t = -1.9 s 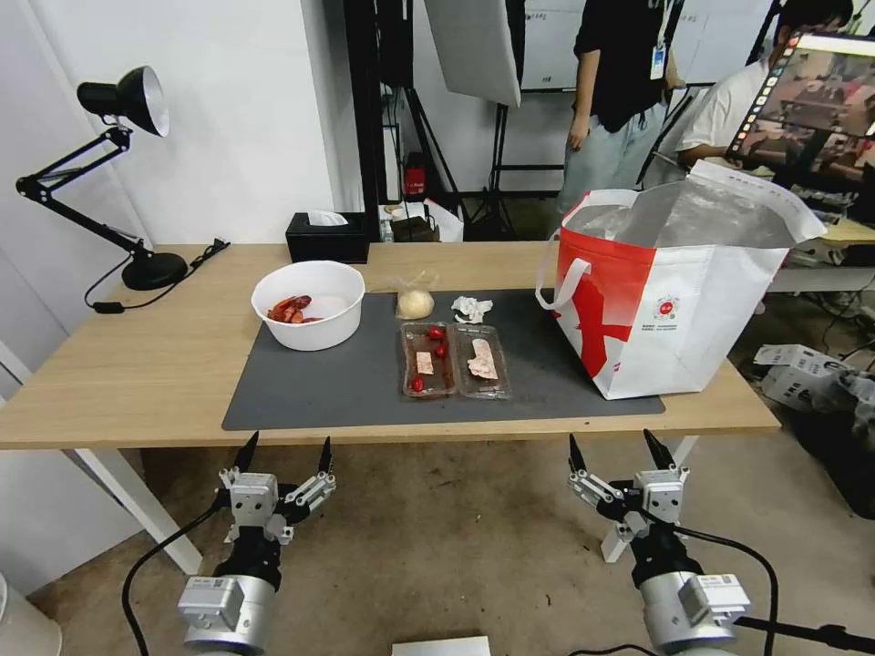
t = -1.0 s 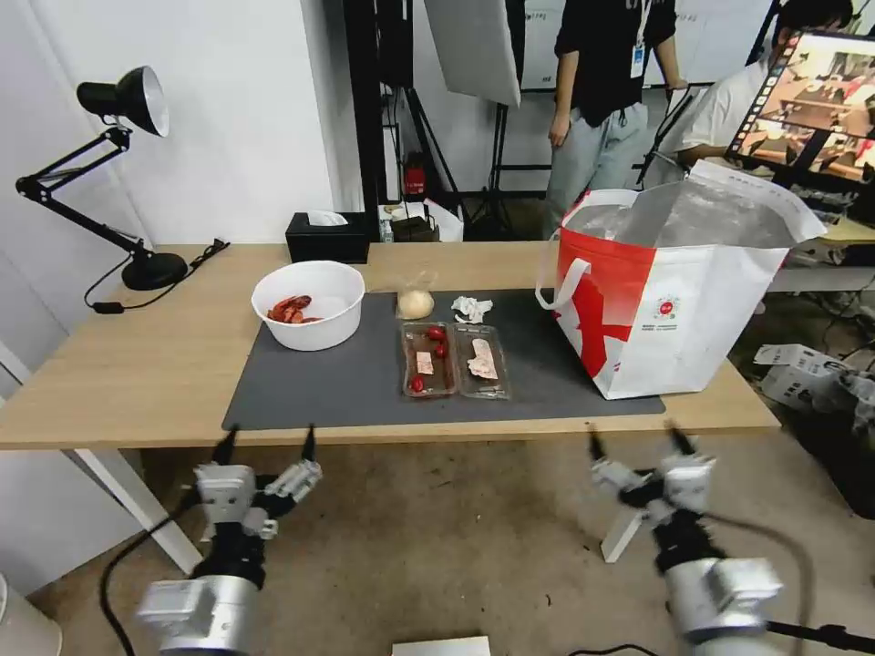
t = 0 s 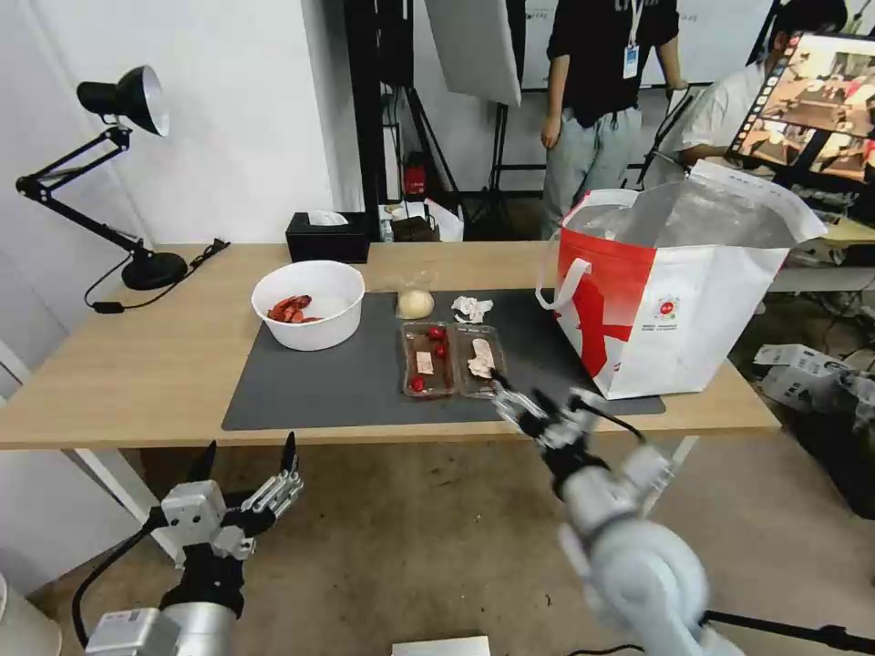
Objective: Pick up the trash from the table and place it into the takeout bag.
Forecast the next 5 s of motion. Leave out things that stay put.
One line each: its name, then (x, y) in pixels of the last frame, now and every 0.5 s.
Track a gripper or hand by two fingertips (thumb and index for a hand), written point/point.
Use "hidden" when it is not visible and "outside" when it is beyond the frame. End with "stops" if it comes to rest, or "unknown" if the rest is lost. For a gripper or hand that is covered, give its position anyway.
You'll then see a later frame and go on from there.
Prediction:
clear plastic food box: (454, 361) (454, 361) (454, 361) (454, 361) (454, 361) (447, 345) (421, 345) (414, 346) stops
robot's left gripper: (210, 449)/(292, 437) (197, 463)/(284, 453) (195, 462)/(283, 454) (194, 462)/(282, 455) (196, 458)/(284, 451) (193, 456)/(282, 448) (180, 452)/(270, 441) (219, 440)/(296, 425) (275, 362)/(339, 356) (350, 345)/(402, 342) (364, 345)/(414, 346)
robot's right gripper: (526, 390)/(485, 368) (465, 403)/(438, 360) (458, 407)/(436, 360) (459, 400)/(442, 351) (466, 396)/(452, 347) (472, 379)/(454, 334) (444, 364)/(394, 360) (455, 289)/(425, 299) (417, 311)/(412, 315) (423, 331)/(422, 331) (418, 333)/(418, 333)

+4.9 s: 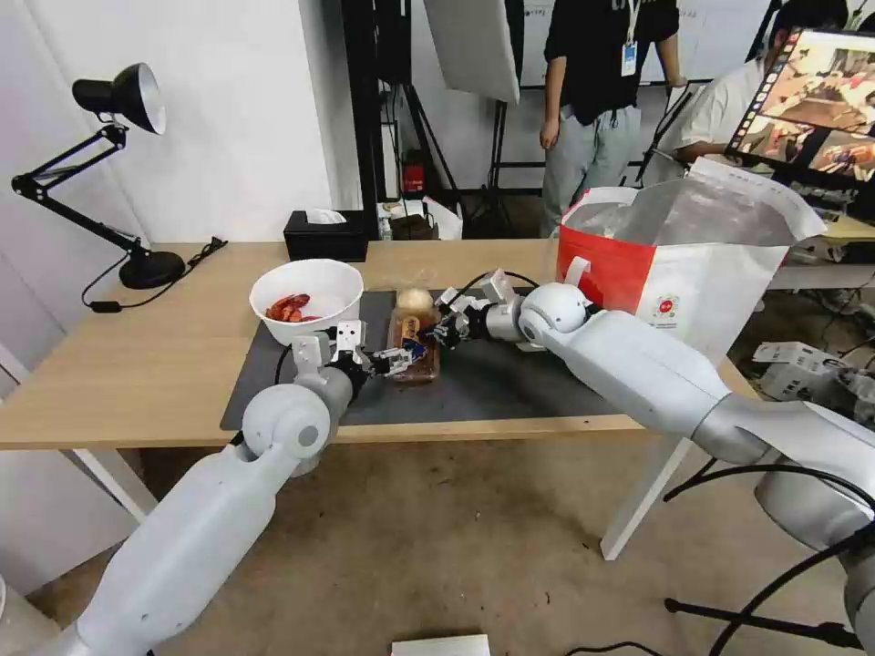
clear plastic food box: (414, 346) (410, 344) (411, 344) (412, 343) (409, 341) (400, 335) (391, 329) (443, 278) (531, 204) (612, 156) (631, 211)
robot's left gripper: (364, 343)/(414, 343) (368, 356)/(416, 356) (373, 360)/(420, 358) (391, 362)/(421, 360) (403, 359)/(408, 359) (379, 359)/(379, 359) (381, 342)/(381, 342) (422, 292)/(423, 292) (524, 224)/(524, 224) (618, 153)/(618, 153) (607, 169)/(625, 173)
robot's right gripper: (419, 333)/(419, 334) (414, 332)/(414, 332) (415, 333)/(415, 333) (414, 336)/(413, 336) (411, 334)/(411, 334) (405, 318)/(405, 318) (477, 318)/(459, 332) (557, 364)/(512, 401) (607, 427)/(551, 464) (612, 446)/(551, 480) (614, 440)/(550, 471)

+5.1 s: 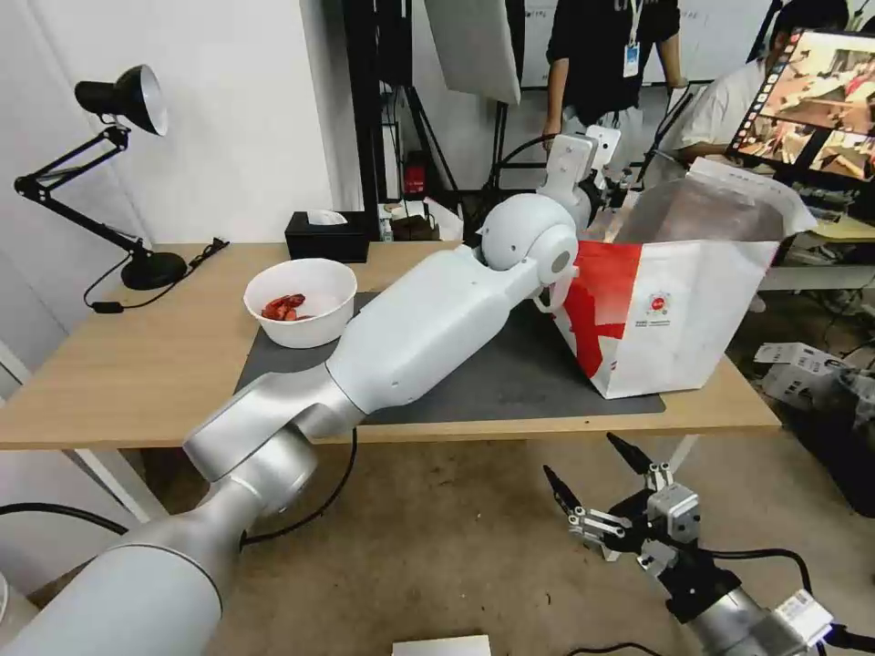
robot's left gripper: (604, 164)/(629, 170) (511, 147)/(572, 154) (293, 203)/(361, 205) (205, 364)/(281, 354) (211, 418)/(292, 410) (211, 424)/(293, 415) (203, 435)/(287, 425) (191, 432)/(276, 419) (181, 427)/(267, 413) (176, 422)/(262, 407) (170, 420)/(257, 403)
robot's right gripper: (612, 438)/(549, 469) (619, 422)/(554, 450) (650, 394)/(584, 411) (660, 388)/(593, 402) (681, 385)/(611, 394) (636, 335)/(576, 343) (537, 302)/(489, 309) (498, 290)/(453, 291) (495, 295)/(452, 293) (488, 303)/(449, 300) (480, 307)/(463, 305)

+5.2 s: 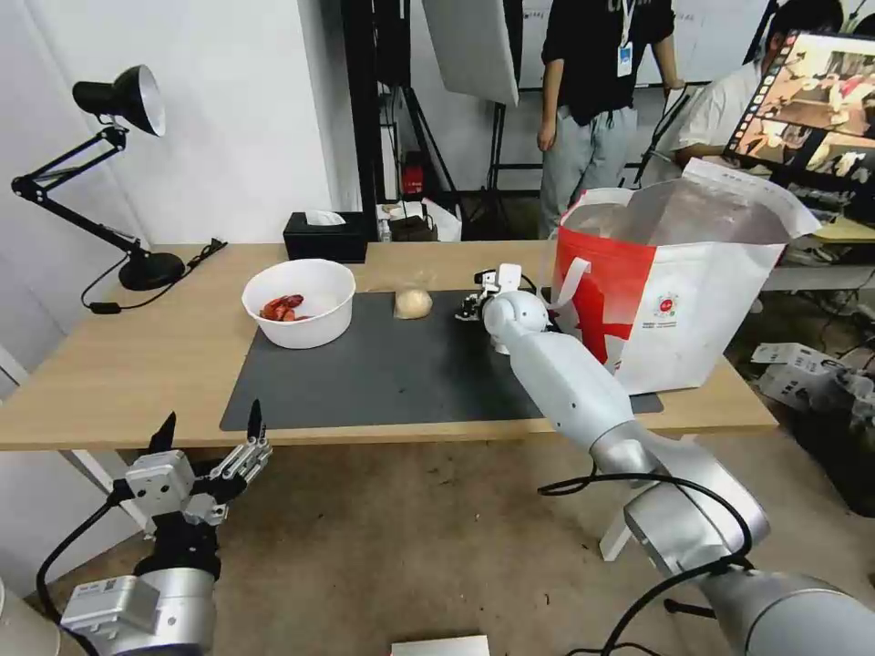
crumpled white tissue: (470, 309) (524, 234) (577, 159) (639, 182) hidden hidden hidden hidden hidden hidden hidden
robot's right gripper: (477, 306)/(468, 305) (456, 228)/(456, 228) (542, 123)/(541, 123) (653, 183)/(653, 183) (676, 216)/(660, 212) (696, 173)/(648, 163) (648, 190)/(579, 203) (676, 353)/(603, 370) (700, 389)/(621, 397) (694, 383)/(618, 390) (610, 315)/(551, 329)

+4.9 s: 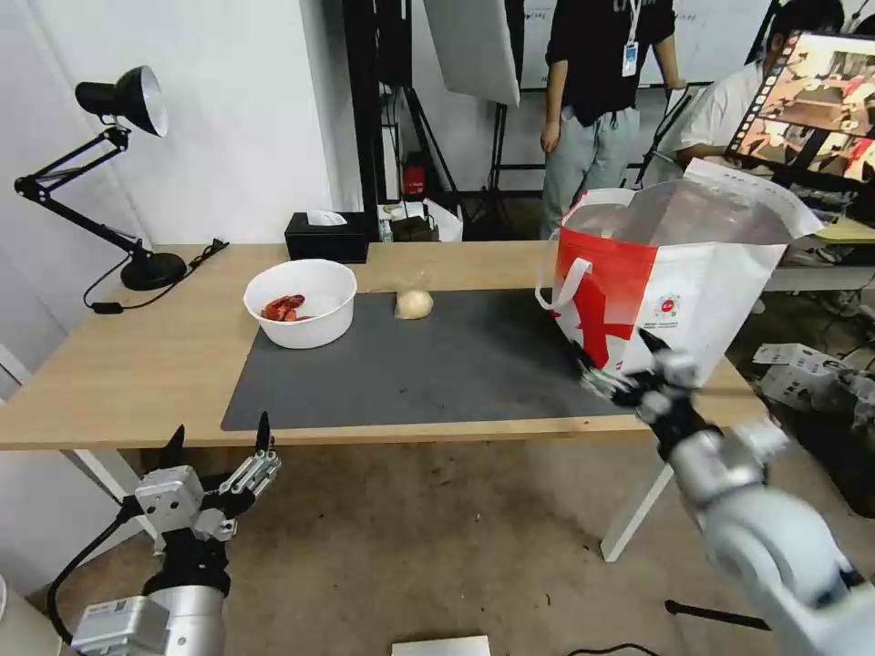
bun in clear wrapper: (414, 301) (414, 301) (414, 301) (414, 301) (414, 300) (414, 298) (416, 262) (505, 164) (602, 160) (631, 204) (622, 228)
robot's left gripper: (178, 433)/(265, 415) (168, 440)/(256, 421) (167, 438)/(256, 420) (161, 436)/(251, 417) (160, 434)/(251, 415) (159, 432)/(250, 413) (158, 430)/(249, 411) (166, 426)/(257, 409) stops
robot's right gripper: (635, 327)/(571, 340) (497, 264)/(449, 282) (447, 258)/(403, 268) (431, 286)/(389, 292) (431, 292)/(399, 296) (421, 299)/(412, 300) (418, 263)/(417, 263) (505, 127)/(504, 127) (641, 163)/(640, 163) (660, 182)/(643, 179) (681, 182)/(629, 175)

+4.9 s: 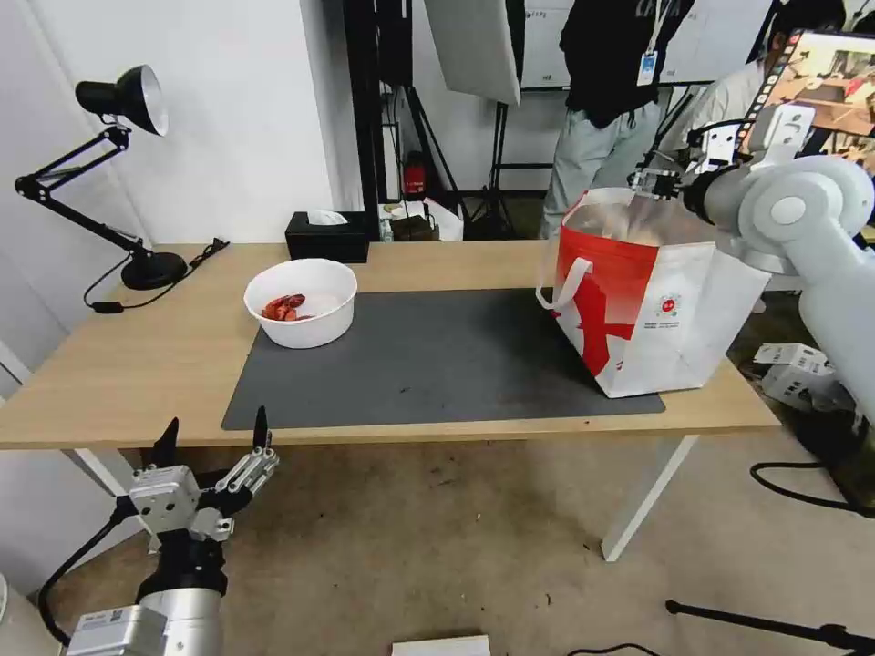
human hand on the left: outside (565, 141)/(558, 149) (680, 57)/(685, 70) outside outside outside outside outside outside outside outside
robot's left gripper: (173, 425)/(262, 410) (172, 424)/(262, 409) (172, 422)/(261, 407) (179, 424)/(267, 408) (187, 426)/(273, 411) (188, 375)/(267, 364) (214, 291)/(276, 287) (236, 268)/(288, 265) (231, 280)/(281, 278) (226, 294)/(273, 292) (243, 296)/(261, 295)
robot's right gripper: (676, 182)/(630, 175) (667, 181)/(602, 179) (641, 279)/(572, 294) (699, 383)/(621, 392) (708, 385)/(628, 392) (684, 385)/(608, 394) (684, 387)/(609, 396) (689, 388)/(614, 394) stops

